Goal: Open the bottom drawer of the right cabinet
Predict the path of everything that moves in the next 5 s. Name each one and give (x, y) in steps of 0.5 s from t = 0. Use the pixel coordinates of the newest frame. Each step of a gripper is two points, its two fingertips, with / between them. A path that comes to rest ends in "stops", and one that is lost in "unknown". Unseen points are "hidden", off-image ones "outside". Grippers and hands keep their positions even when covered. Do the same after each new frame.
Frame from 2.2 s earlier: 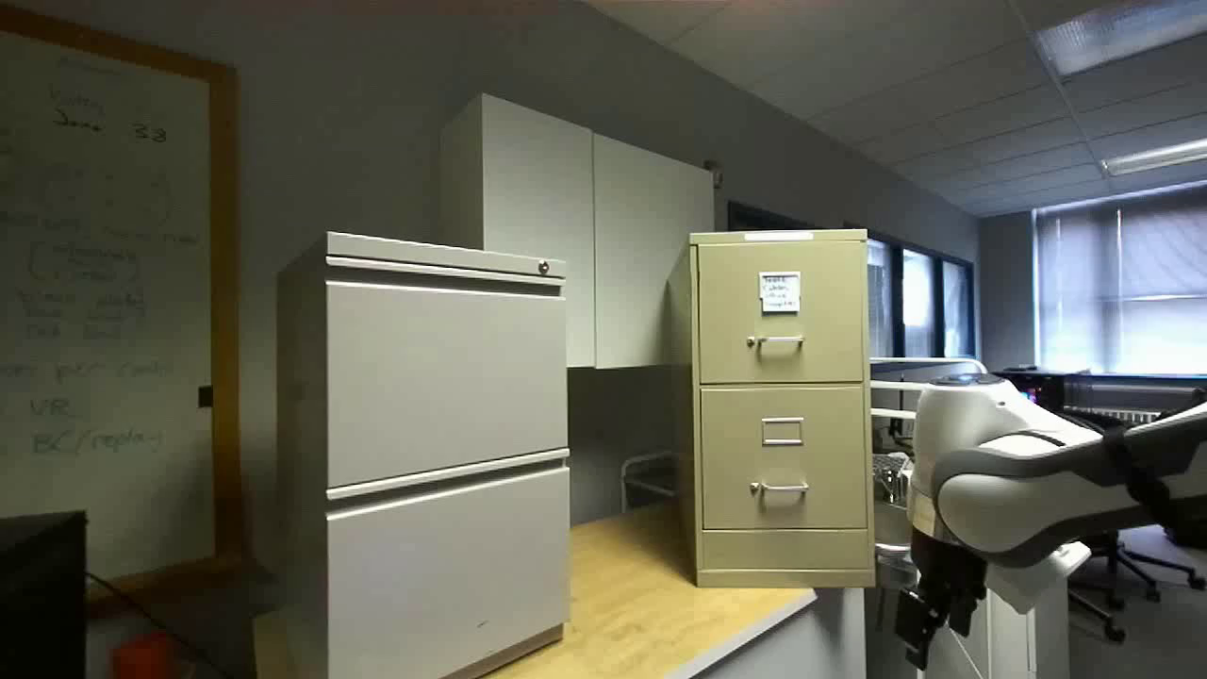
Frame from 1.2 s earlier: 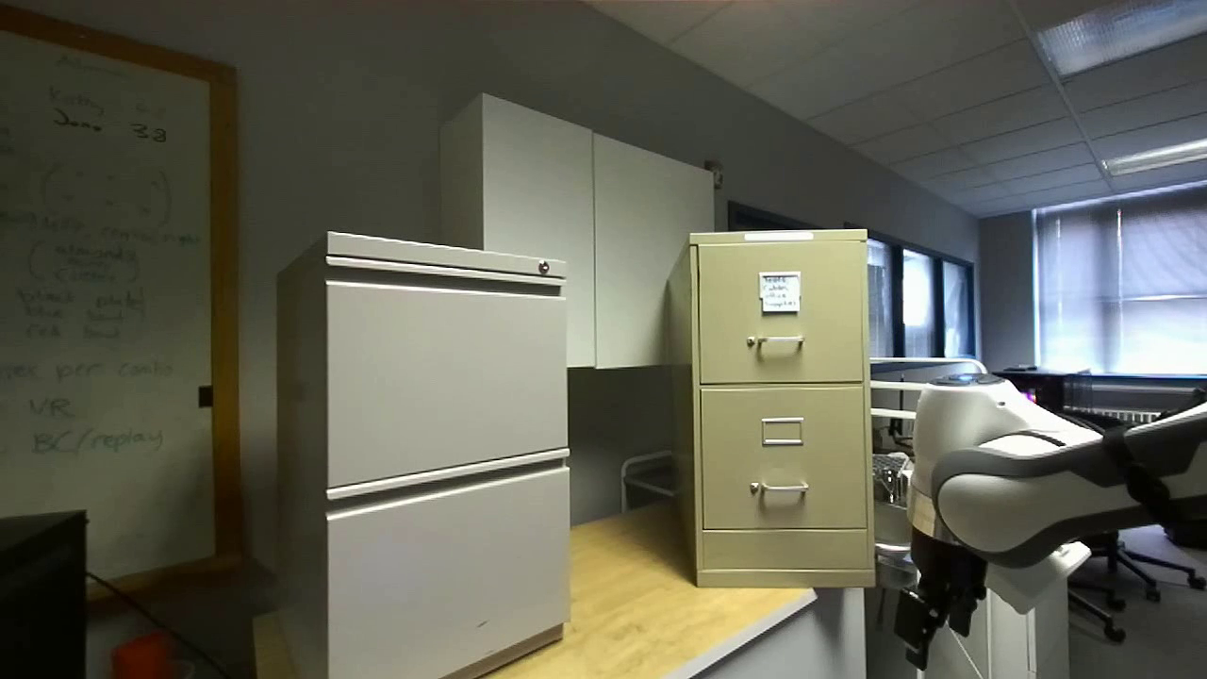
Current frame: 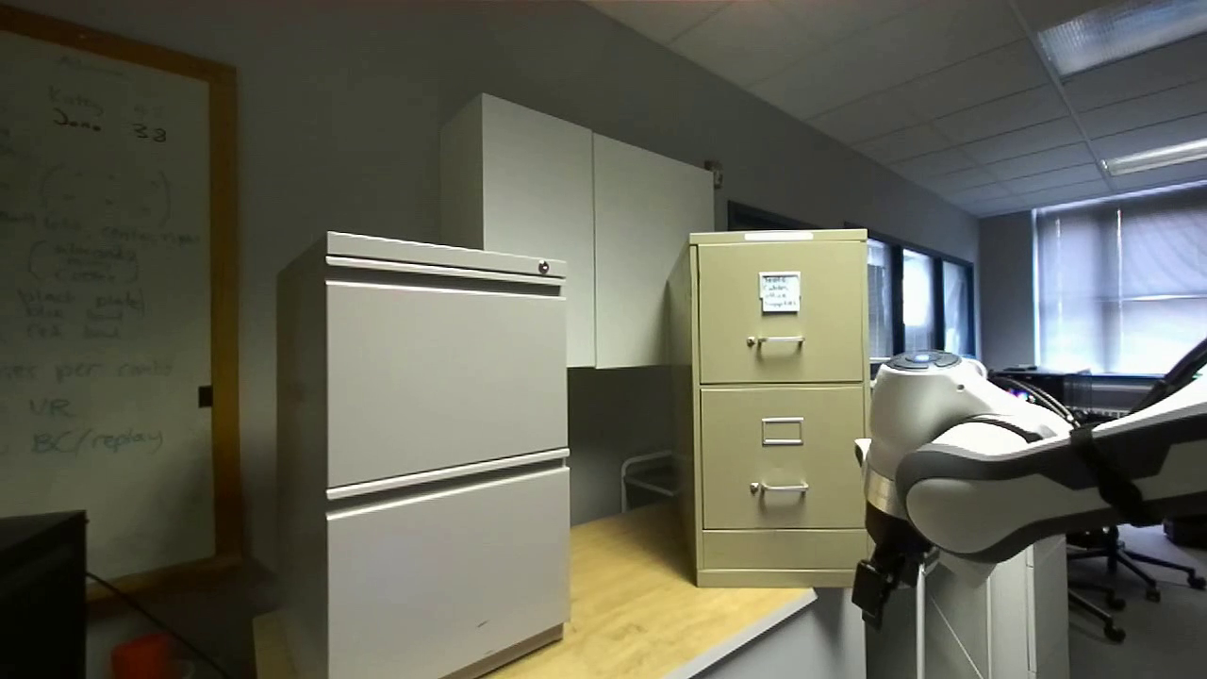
gripper: (909, 584)/(875, 621) (858, 520)/(836, 566) (806, 478)/(792, 523) (771, 475)/(764, 517) (769, 451)/(763, 489) (785, 457)/(782, 494) (797, 480)/(792, 516) (791, 491)/(783, 525) (788, 492)/(784, 509) (788, 493)/(787, 499) (787, 494)/(787, 498)

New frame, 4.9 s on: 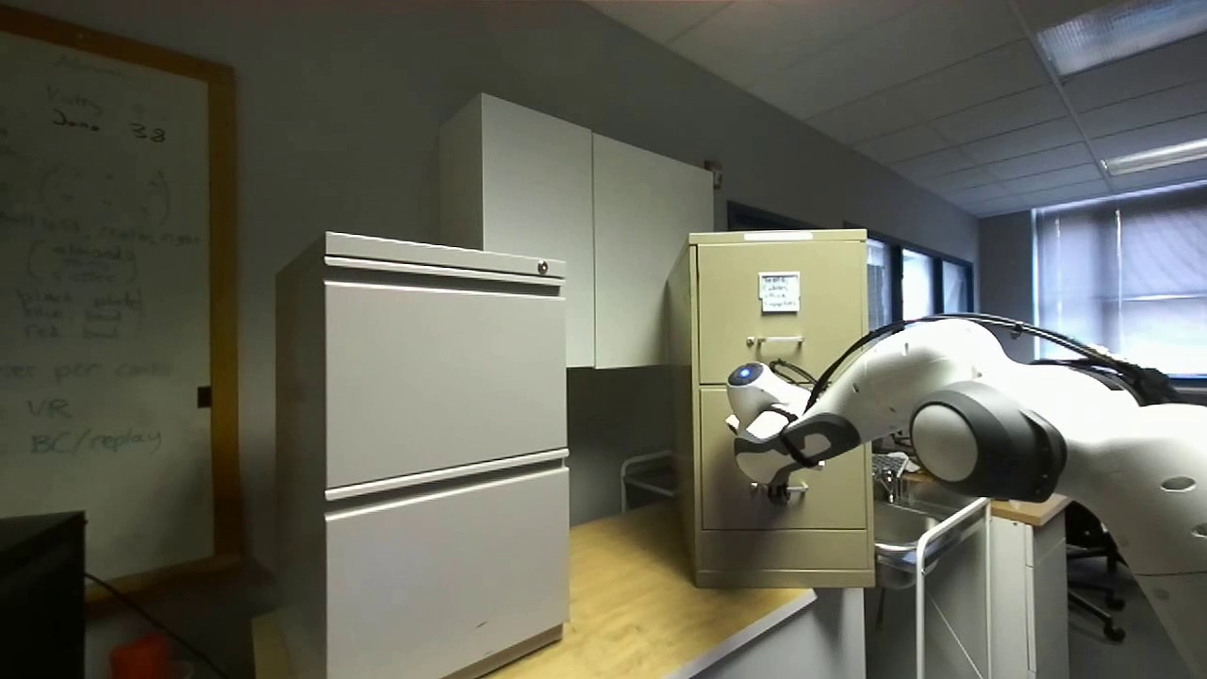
beige metal file drawer: (783, 458) (784, 460) (790, 465) (797, 471) (806, 478) (814, 486) (823, 494) stops
gripper: (787, 494)/(787, 498) (787, 496)/(787, 500) (793, 502)/(793, 506) (802, 512)/(802, 516) (811, 523)/(812, 527) (822, 535)/(823, 540) (832, 547)/(836, 559) (839, 555)/(855, 597) (839, 554)/(856, 602) (836, 552)/(844, 601) (826, 548)/(820, 597)

